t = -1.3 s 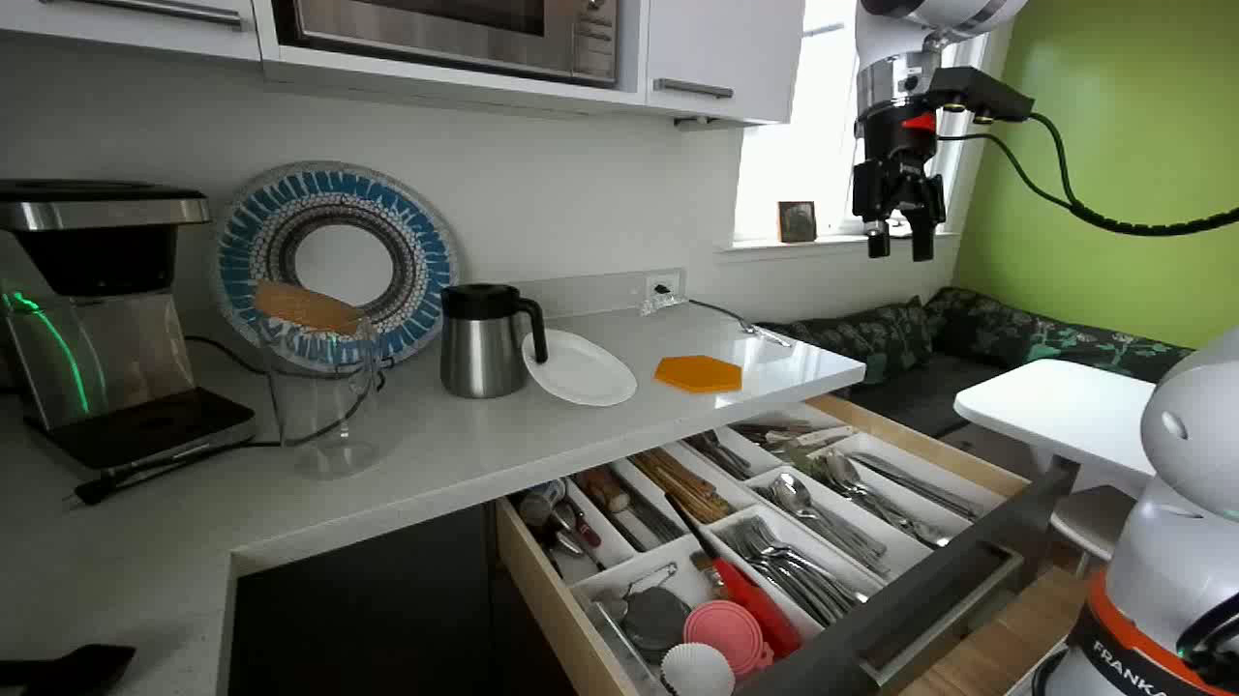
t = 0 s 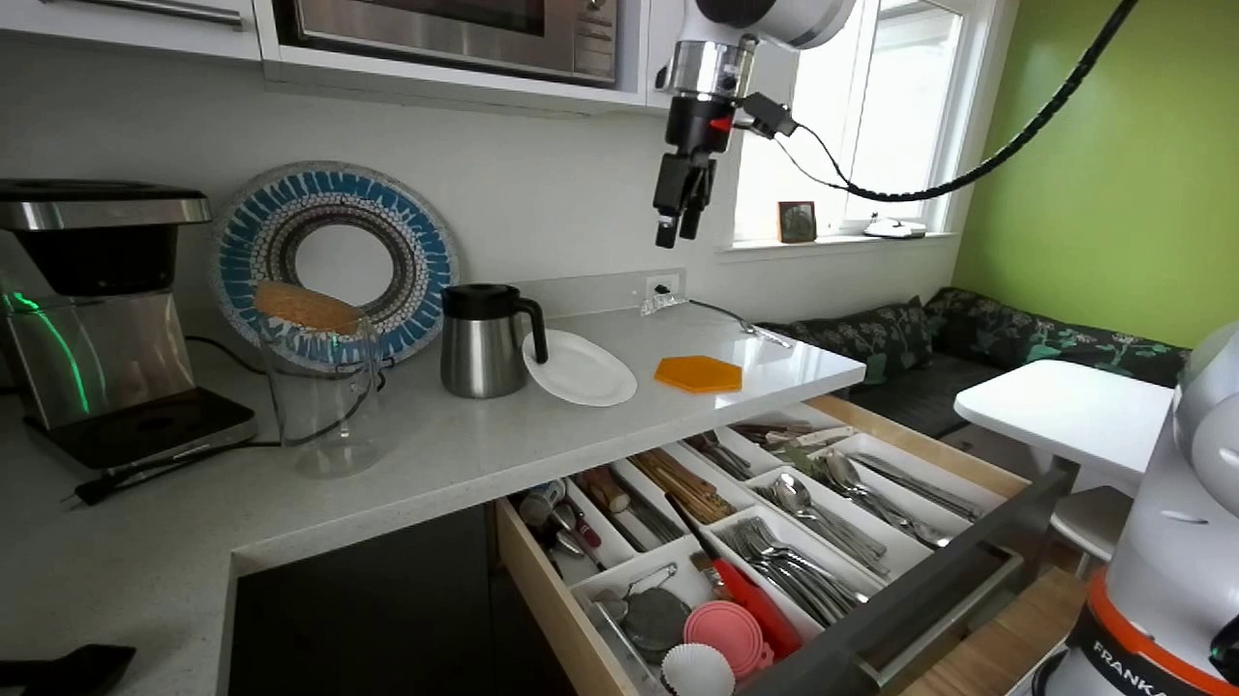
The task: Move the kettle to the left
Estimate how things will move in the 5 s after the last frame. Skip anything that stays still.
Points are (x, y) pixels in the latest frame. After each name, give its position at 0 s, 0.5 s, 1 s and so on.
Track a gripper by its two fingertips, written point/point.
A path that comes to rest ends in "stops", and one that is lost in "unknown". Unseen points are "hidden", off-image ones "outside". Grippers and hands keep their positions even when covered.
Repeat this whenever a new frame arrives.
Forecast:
steel kettle with black handle: (488, 340) (488, 340) (488, 340) (488, 340) (488, 340) (488, 340) (484, 337) (473, 339) (442, 346) (415, 353) (408, 356)
black power cord: (255, 443) (255, 443) (255, 443) (255, 443) (255, 443) (255, 443) (255, 443) (255, 443) (244, 447) (225, 456) (217, 460)
gripper: (687, 238)/(667, 247) (584, 245)/(566, 263) (556, 259)/(538, 278) (554, 257)/(536, 276) (549, 288)/(531, 307) (536, 297)/(517, 317) (522, 300)/(511, 311) (517, 305)/(511, 312) (480, 311)/(475, 319) (450, 315)/(446, 324) (457, 303)/(450, 322)

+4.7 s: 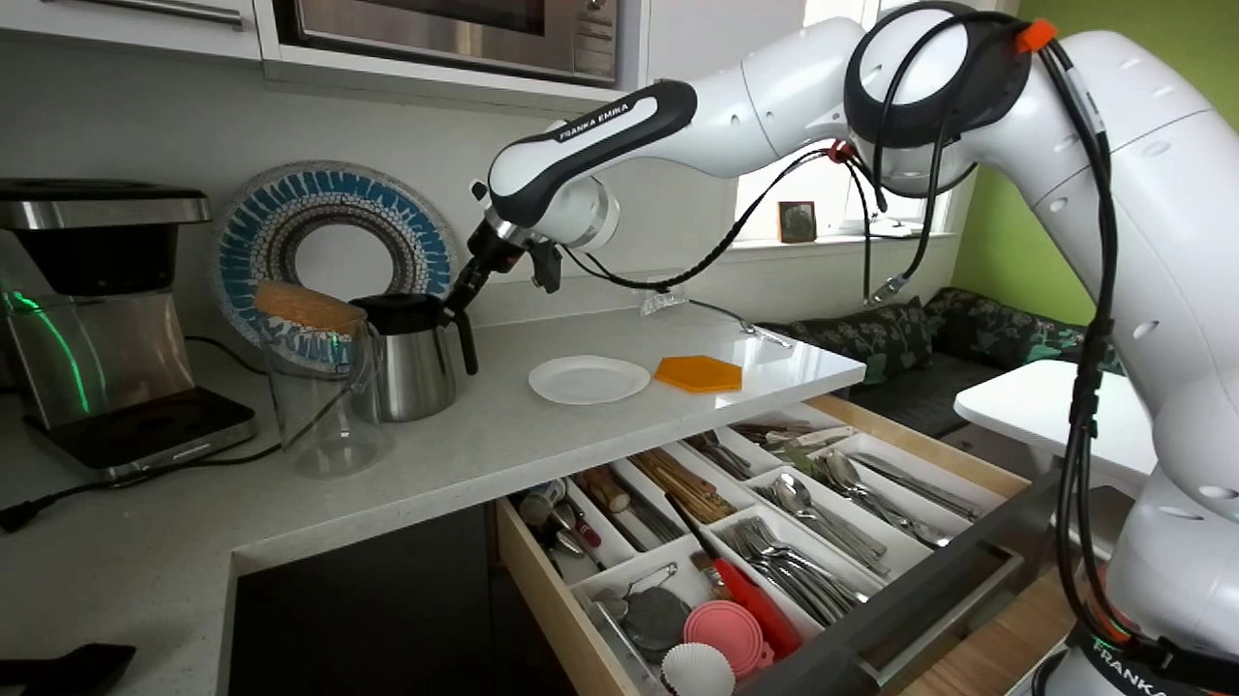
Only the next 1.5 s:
gripper: (448, 309)/(441, 323) (484, 303)/(478, 323) (574, 303)/(566, 316) (660, 292)/(643, 307)

